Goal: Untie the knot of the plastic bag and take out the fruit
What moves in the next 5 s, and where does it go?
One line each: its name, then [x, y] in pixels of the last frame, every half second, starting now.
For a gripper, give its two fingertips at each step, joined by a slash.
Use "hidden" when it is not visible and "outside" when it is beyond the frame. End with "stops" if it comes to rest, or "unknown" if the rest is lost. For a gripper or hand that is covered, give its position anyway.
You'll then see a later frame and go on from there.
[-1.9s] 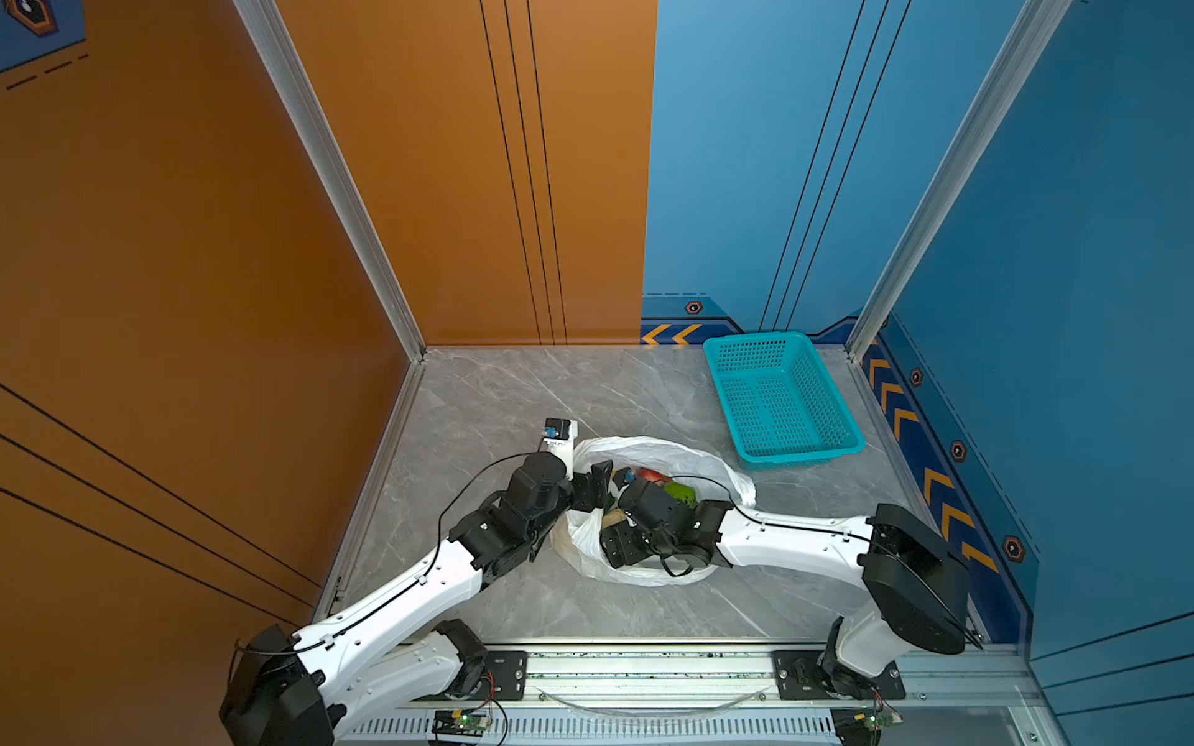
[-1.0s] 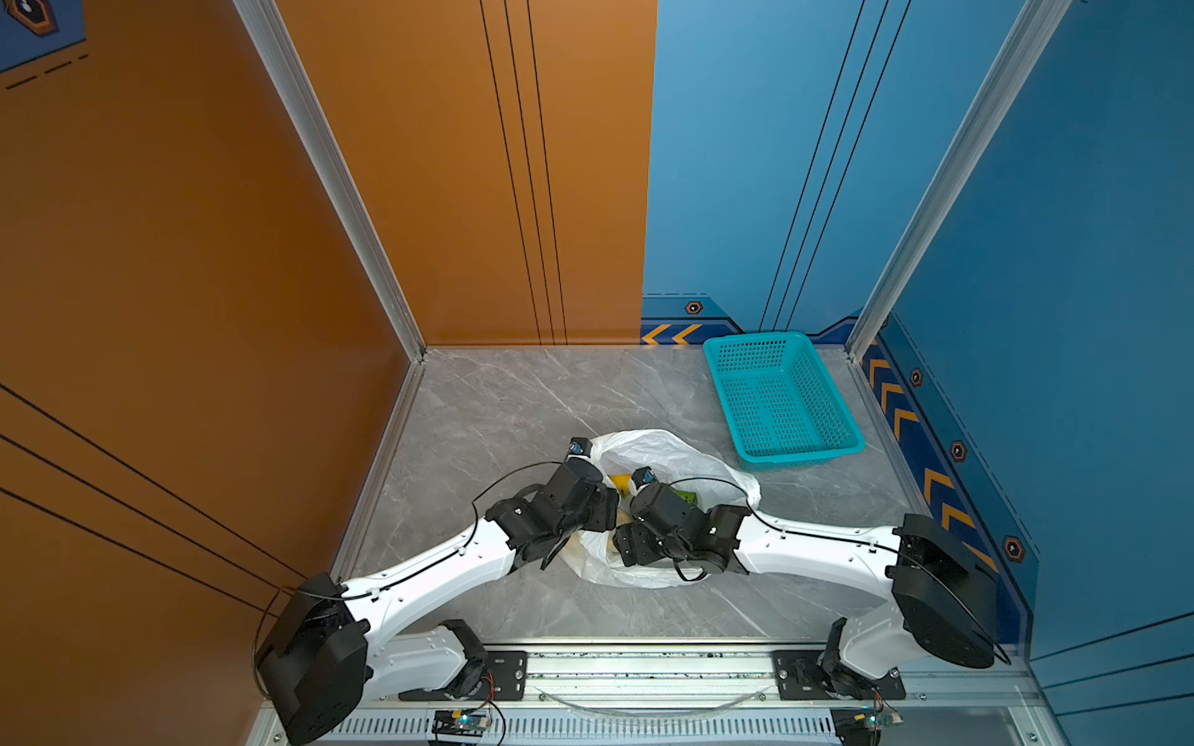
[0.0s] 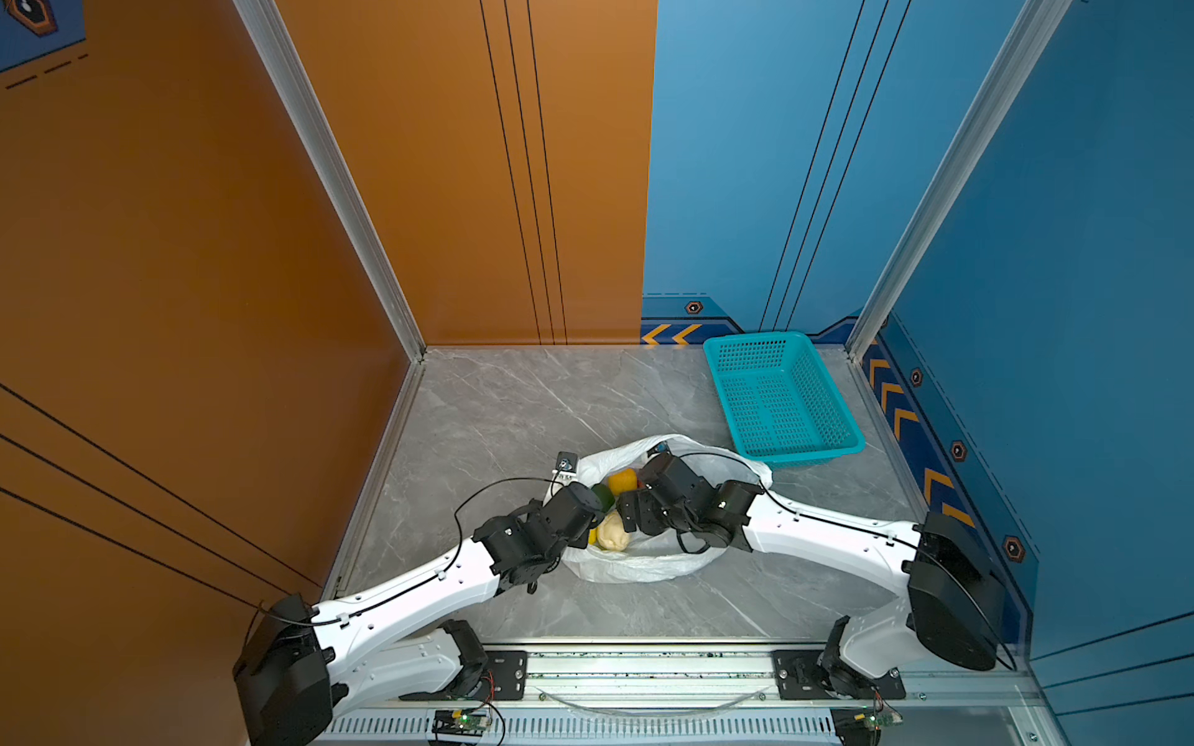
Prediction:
white plastic bag: [660, 509] [668, 486] [669, 484] [665, 494] [660, 505] [656, 508] stops
beige round fruit: [614, 533] [622, 520] [622, 517] [618, 521] [614, 524] hidden hidden hidden hidden [656, 472] [747, 400]
small orange tangerine: hidden [647, 446] [651, 450] [657, 457] [664, 464] [665, 466] [664, 466] hidden hidden hidden [664, 468]
robot's left gripper: [571, 504]/[572, 504] [585, 489]/[586, 490] [587, 476]/[589, 476] [576, 493]/[577, 493] [577, 507]/[578, 507] [575, 516]/[576, 516] [573, 502]/[574, 502] stops
robot's right gripper: [619, 506]/[663, 497] [653, 447]/[699, 444] [619, 514]/[662, 497] [640, 563]/[684, 546] [620, 529]/[666, 523] [603, 530]/[643, 527] [598, 521]/[633, 520] [601, 517]/[630, 516] [605, 526]/[634, 522] [641, 461]/[670, 461] [751, 372]/[777, 383]

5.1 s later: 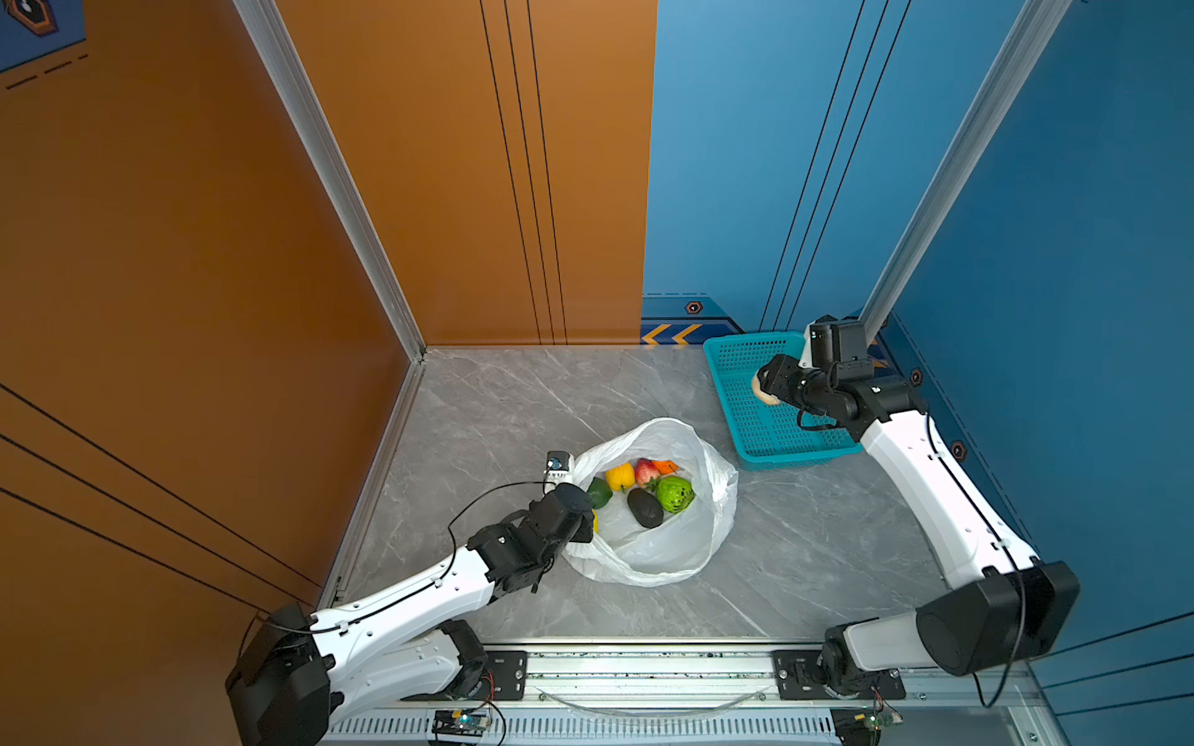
beige round fruit: [765, 386] [756, 425] [754, 432] [757, 431] [756, 431] [756, 431] [756, 431] [756, 431] [756, 431] [756, 431] hidden
black avocado: [645, 507] [645, 507] [645, 507] [645, 507] [645, 507] [644, 506] hidden hidden hidden [634, 496] [685, 405]
robot's right gripper: [760, 373]/[786, 385] [749, 413]/[773, 422] [732, 408]/[771, 419] [666, 403]/[714, 398] [641, 508]/[688, 487] [647, 548]/[686, 527] [631, 532]/[672, 520] [620, 508]/[657, 502] [623, 508]/[647, 503] [622, 516]/[648, 509] [675, 416]/[702, 417]

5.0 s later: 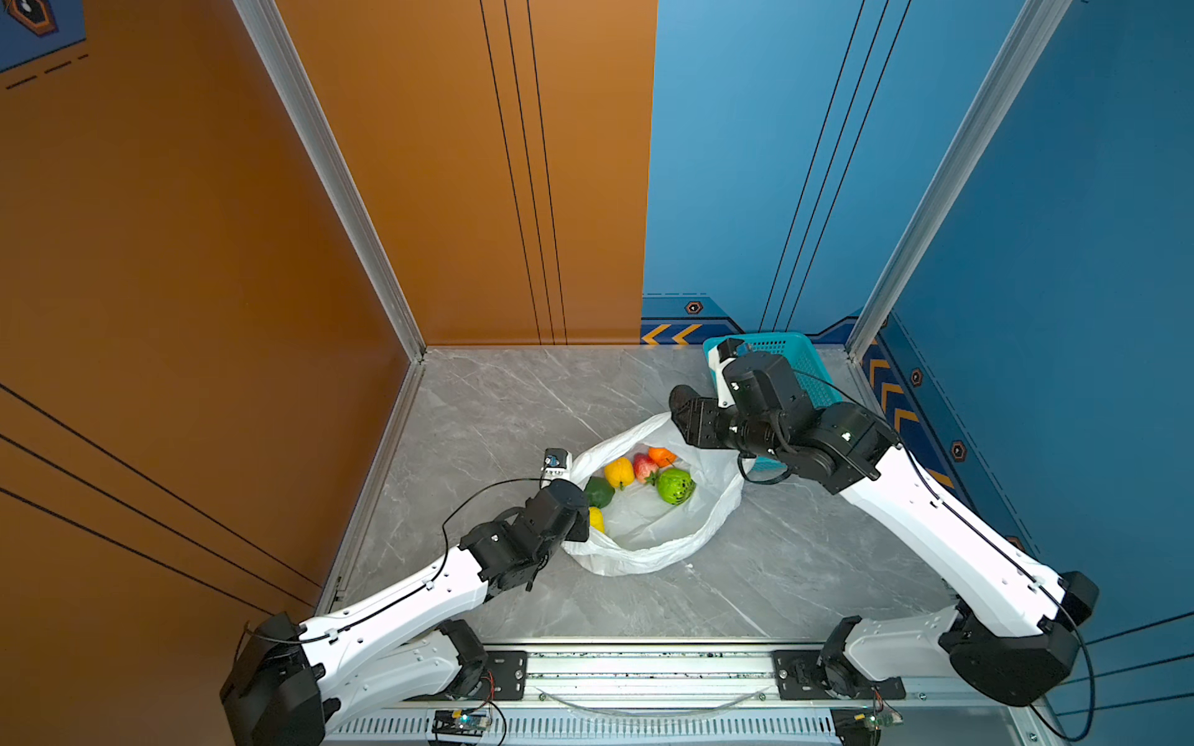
black avocado: [685, 405] [774, 377] [780, 403] [790, 427] [795, 436] hidden [791, 433] stops
robot's right gripper: [675, 415]/[702, 417] [763, 377]/[787, 385] [765, 410]/[787, 418] [757, 413]/[798, 426] [733, 387]/[779, 397] [646, 436]/[695, 420] [641, 524]/[686, 496] [644, 530]/[686, 510] [640, 502]/[684, 488] [638, 502]/[680, 490] [643, 492]/[672, 485]

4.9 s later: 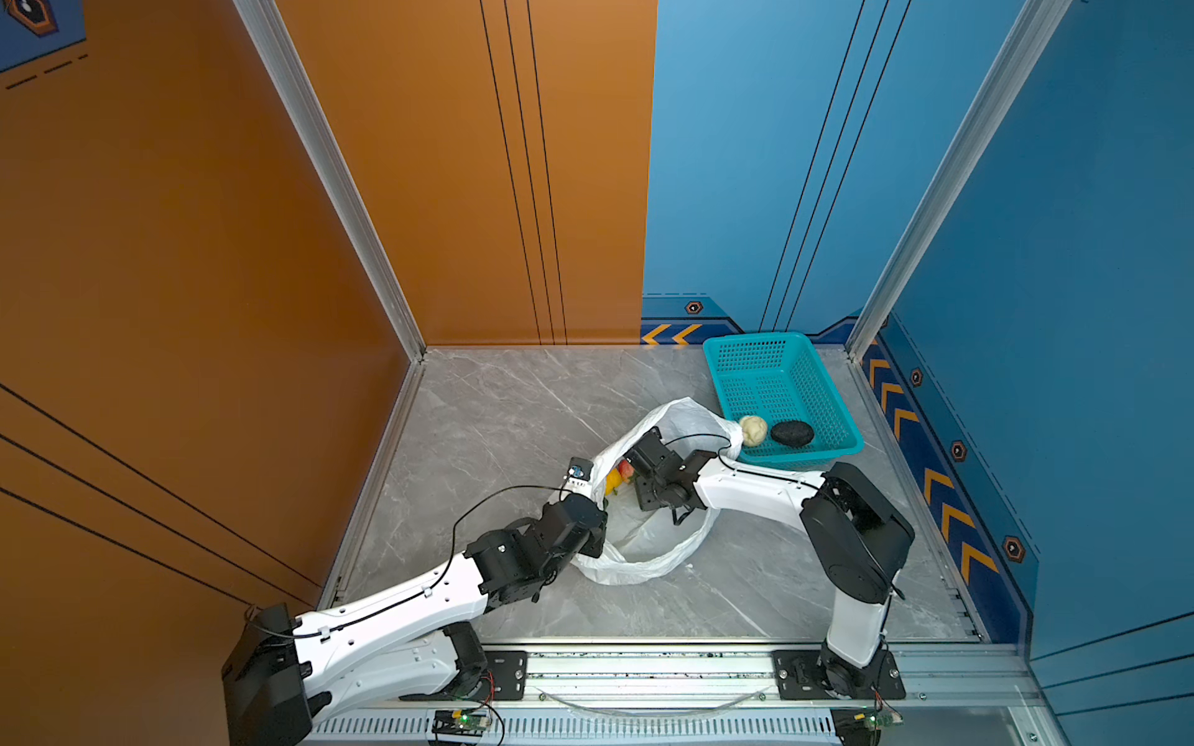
bumpy light green fruit: hidden hidden [663, 470] [751, 396] [781, 407] [780, 429] [780, 436] [780, 436] hidden hidden [780, 436]
robot's right gripper: [644, 492]/[672, 485] [623, 504]/[653, 495] [631, 482]/[663, 473] [734, 386]/[767, 391] [775, 408]/[803, 419] [764, 417]/[799, 430] [756, 414]/[798, 427] [711, 372]/[759, 377] [628, 447]/[677, 428] [624, 515]/[668, 493] [608, 511]/[647, 503]

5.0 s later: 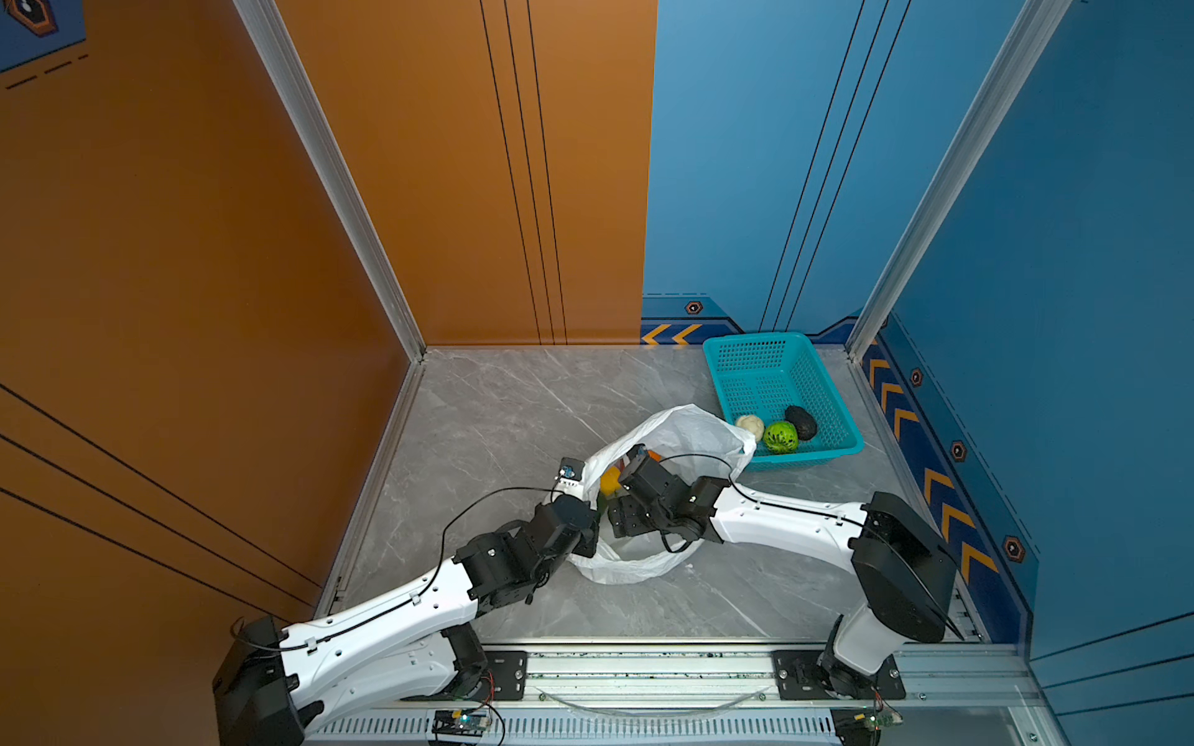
white plastic bag: [659, 492] [651, 500] [650, 497] [651, 500] [659, 511] [655, 511] [652, 513] [649, 520] stops
yellow-orange peach: [610, 483] hidden hidden hidden [627, 500] [631, 496] [692, 427] [757, 382] [754, 399] [756, 405] hidden
small orange tangerine: [651, 461] hidden hidden hidden [645, 464] hidden [649, 472] [647, 479] stops
robot's left gripper: [589, 505]/[590, 505] [586, 517]/[587, 517] [589, 519]/[590, 519] [589, 520]/[590, 520] [584, 524]/[584, 525] [581, 528]/[582, 529] [581, 532]/[581, 533] [579, 549]/[580, 550] stops
robot's right gripper: [610, 515]/[649, 505] [592, 484]/[626, 491] [593, 472]/[619, 485] [606, 475]/[626, 486] [616, 503]/[640, 508] [621, 502]/[649, 501] [689, 417]/[716, 422] [751, 380]/[775, 391] [744, 399]/[765, 409] [741, 398]/[774, 412] [722, 386]/[762, 397]

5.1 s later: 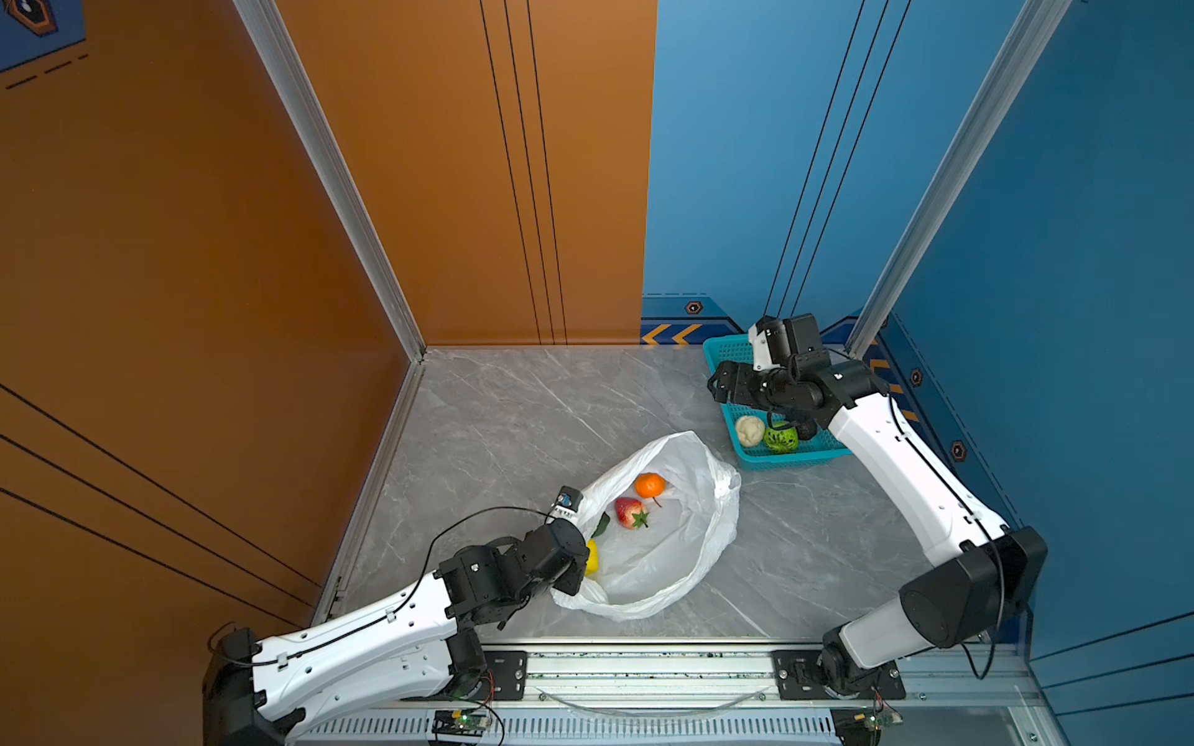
red fruit with green leaves: [631, 513] [631, 513] [629, 513] [629, 515] [631, 517] [631, 511] hidden [627, 505] [631, 518] [640, 479] [660, 444]
robot's left gripper: [578, 546]/[579, 547] [580, 534]/[581, 534] [577, 524]/[578, 524] [578, 519]/[579, 519] [580, 531]/[581, 531] [589, 528]/[590, 528] [593, 532]/[594, 533] [595, 534]/[596, 534] [592, 528]/[593, 529] stops
robot's right gripper: [709, 385]/[750, 393] [633, 458]/[677, 445] [631, 537]/[672, 510] [645, 597]/[679, 567] [640, 561]/[679, 546] [616, 525]/[657, 521] [618, 509]/[650, 514] [621, 509]/[642, 514] [625, 525]/[648, 525] [637, 485]/[661, 483] [654, 462]/[678, 463]

